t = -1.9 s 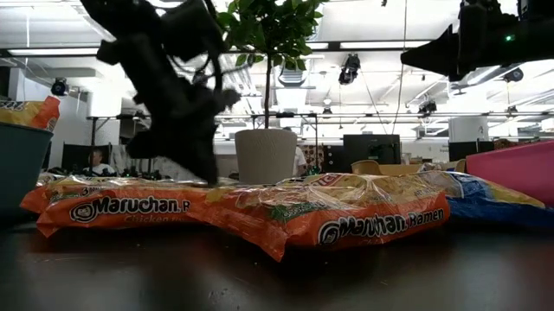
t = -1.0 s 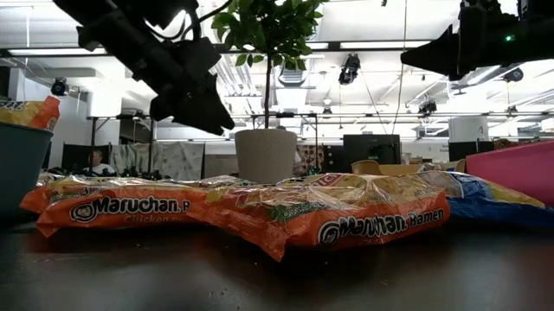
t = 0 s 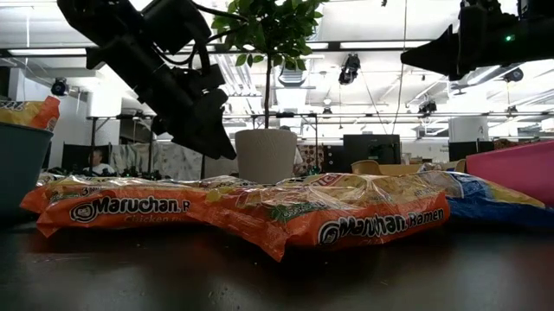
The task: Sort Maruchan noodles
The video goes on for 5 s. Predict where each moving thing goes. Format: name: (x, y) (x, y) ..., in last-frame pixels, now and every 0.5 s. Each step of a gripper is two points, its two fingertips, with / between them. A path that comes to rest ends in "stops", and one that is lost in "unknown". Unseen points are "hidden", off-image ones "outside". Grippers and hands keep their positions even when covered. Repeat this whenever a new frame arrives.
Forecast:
left gripper: (216, 159)/(235, 158) (212, 163)/(229, 163) (209, 170)/(228, 168) (220, 162)/(234, 159) (224, 141)/(235, 136) (224, 140)/(233, 135) (222, 143)/(231, 139) (221, 145)/(229, 141) (220, 147)/(228, 143) (223, 141)/(230, 137) (238, 113)/(244, 104)
right gripper: (401, 60)/(402, 55) (401, 60)/(402, 55) (401, 60)/(402, 55) (407, 27)/(410, 16) (489, 82)/(492, 75) (542, 104)/(545, 98) (544, 111)/(552, 106) (538, 116)/(552, 112) outside outside outside

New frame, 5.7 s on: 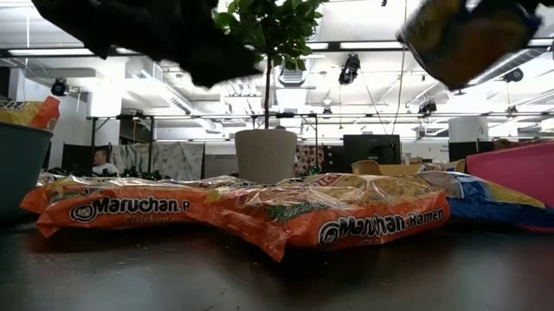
blue soy sauce ramen packet: (467, 36) (387, 2) hidden hidden (301, 5) (276, 19) (271, 27) (273, 22) (303, 36) (381, 87) (401, 121)
left gripper: (259, 73)/(263, 58) (277, 2)/(273, 0) (281, 4)/(275, 0) (290, 8)/(282, 0) (287, 11)/(279, 2) (266, 12)/(258, 4) (264, 14)/(258, 4) (261, 11)/(257, 2) (257, 12)/(248, 0) (244, 11)/(231, 0) (242, 12)/(227, 0)
right gripper: (489, 9)/(500, 3) outside outside outside (322, 4)/(327, 0) (329, 7)/(335, 0) (299, 13)/(301, 2) (291, 8)/(293, 1) (314, 17)/(318, 10) (379, 69)/(390, 67) (398, 106)/(410, 104)

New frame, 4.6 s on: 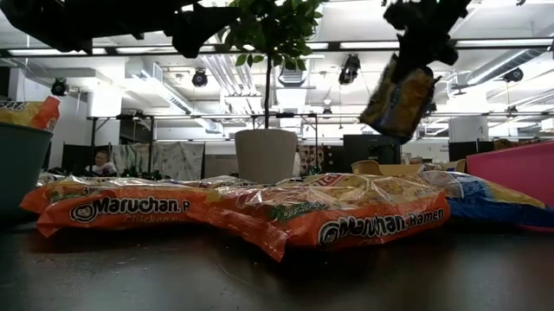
blue soy sauce ramen packet: (399, 98) (402, 126) (405, 154) (408, 171) stops
left gripper: (241, 11)/(227, 0) (242, 12)/(227, 0) (242, 13)/(228, 0) (242, 22)/(231, 5) (242, 46)/(237, 19) (213, 93)/(217, 71) (177, 144)/(187, 135) (208, 151)/(218, 144) (218, 154)/(229, 148) (210, 172)/(224, 168) (211, 180)/(226, 174)
right gripper: (394, 82)/(407, 81) (399, 112)/(411, 110) (404, 141)/(416, 138) (401, 144)/(413, 143) (388, 107)/(400, 110) (378, 89)/(385, 89) (373, 79)/(372, 73) (373, 75)/(372, 68) stops

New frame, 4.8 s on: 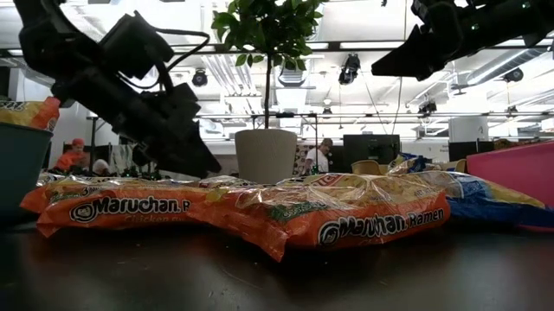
maroon roast chicken ramen packet: (223, 190) (223, 190) (230, 188) (237, 186) (247, 187) (257, 188) (261, 187) (259, 183) (257, 179) (266, 154) (317, 105)
left gripper: (205, 178)/(221, 170) (221, 182)/(235, 179) (237, 171)/(246, 168) (247, 164)/(252, 161) (233, 175)/(239, 172) (220, 185)/(226, 183) (213, 186)/(219, 184) (215, 173)/(220, 170) (216, 159)/(222, 156) (215, 123)/(220, 119) (210, 64)/(216, 59)
right gripper: (372, 73)/(372, 67) (372, 73)/(371, 66) (366, 71)/(366, 60) (355, 75)/(357, 65) (322, 107)/(333, 107) (290, 138)/(309, 148) (268, 159)/(293, 173) (261, 162)/(290, 172) (254, 166)/(287, 172) (263, 140)/(294, 141) (318, 80)/(338, 79)

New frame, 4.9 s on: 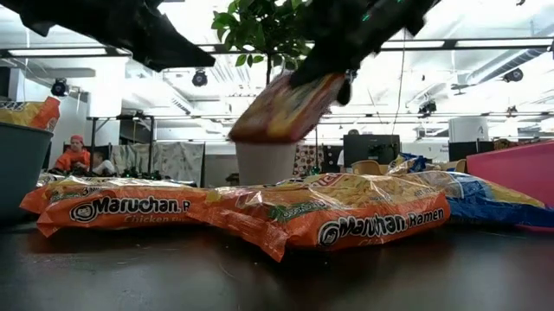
maroon roast chicken ramen packet: (288, 107) (434, 95) (521, 100) (520, 126) (519, 139) (519, 144) (527, 150) stops
left gripper: (210, 66)/(216, 60) (211, 60)/(216, 54) (211, 57)/(216, 51) (210, 61)/(215, 55) (209, 66)/(213, 60) (210, 62)/(215, 56) (215, 42)/(220, 38) (215, 44)/(220, 39) (214, 48)/(219, 42) (218, 63)/(223, 57) (229, 80)/(234, 74)
right gripper: (290, 84)/(310, 82) (432, 66)/(449, 64) (518, 71)/(533, 67) (518, 111)/(531, 104) (519, 132)/(532, 125) (519, 135)/(536, 128) (489, 95)/(509, 87) (457, 73)/(464, 66) (408, 64)/(403, 59) (362, 89)/(358, 84) (397, 123)/(393, 118)

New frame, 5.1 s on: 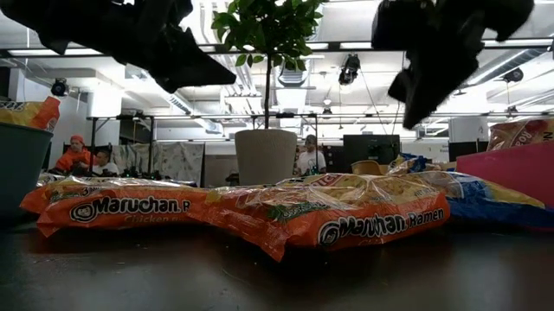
blue soy sauce ramen packet: (474, 200) (474, 200) hidden hidden hidden hidden hidden hidden (351, 185) (347, 179) (346, 157)
left gripper: (232, 84)/(236, 77) (235, 76)/(240, 70) (235, 76)/(240, 71) (260, 100)/(264, 95) (305, 139)/(310, 134) (320, 179)/(325, 175) (308, 191)/(314, 188) (302, 194)/(308, 190) (296, 196)/(302, 193) (293, 188)/(299, 184) (282, 141)/(287, 137)
right gripper: (409, 130)/(404, 125) (393, 183)/(400, 182) (340, 157)/(339, 153) (359, 137)/(355, 133) (381, 145)/(382, 144) (377, 152)/(390, 159) (365, 161)/(387, 173) (347, 169)/(373, 176) (329, 178)/(359, 178) (328, 174)/(357, 172) (339, 145)/(364, 145)

